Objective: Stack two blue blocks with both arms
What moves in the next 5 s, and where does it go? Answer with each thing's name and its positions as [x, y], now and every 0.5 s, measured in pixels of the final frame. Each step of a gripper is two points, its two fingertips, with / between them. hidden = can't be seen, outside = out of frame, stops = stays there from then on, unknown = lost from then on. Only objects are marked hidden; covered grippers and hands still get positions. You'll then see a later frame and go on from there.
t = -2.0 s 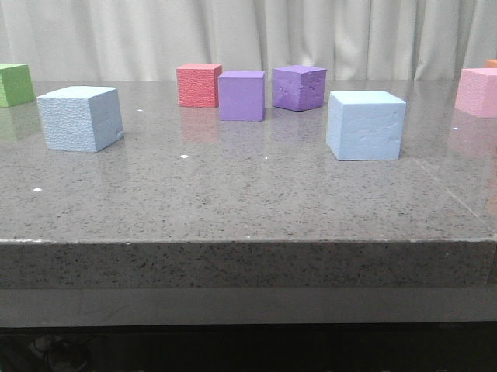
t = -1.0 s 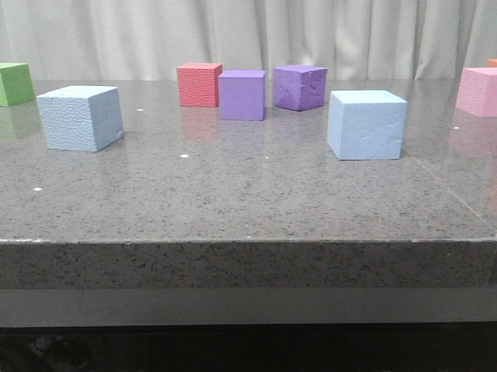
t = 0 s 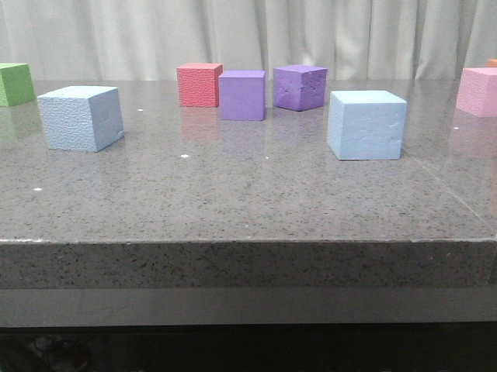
light blue foam block: [366, 125] [366, 125] [366, 125] [366, 125] [367, 125] [324, 101] [249, 105] [239, 126] stops
robot's right gripper: outside outside outside [340, 29]/[397, 35] [330, 99]/[387, 103] [302, 94]/[345, 98] [216, 98]/[261, 101] [204, 108]/[259, 113] [216, 18]/[280, 20] outside outside

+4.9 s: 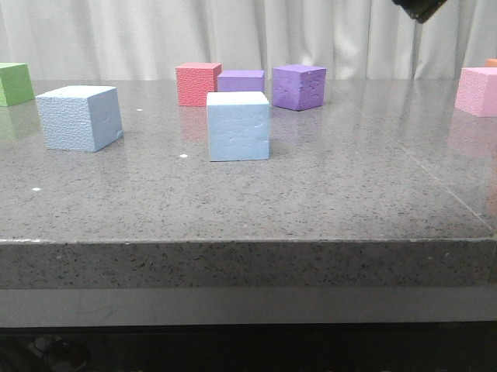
light blue foam block: [81, 118] [81, 118] [81, 118] [81, 116] [103, 89] [174, 39] [219, 28] [229, 51] [236, 69] stops
robot's left gripper: outside outside [2, 0]/[65, 6] [40, 56]/[97, 59] [65, 32]/[105, 36] outside outside outside outside/[242, 4] outside outside

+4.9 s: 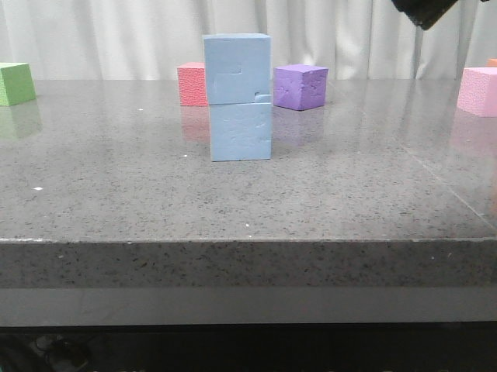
robot's right gripper: outside outside [479, 10]/outside outside outside outside outside outside outside outside outside

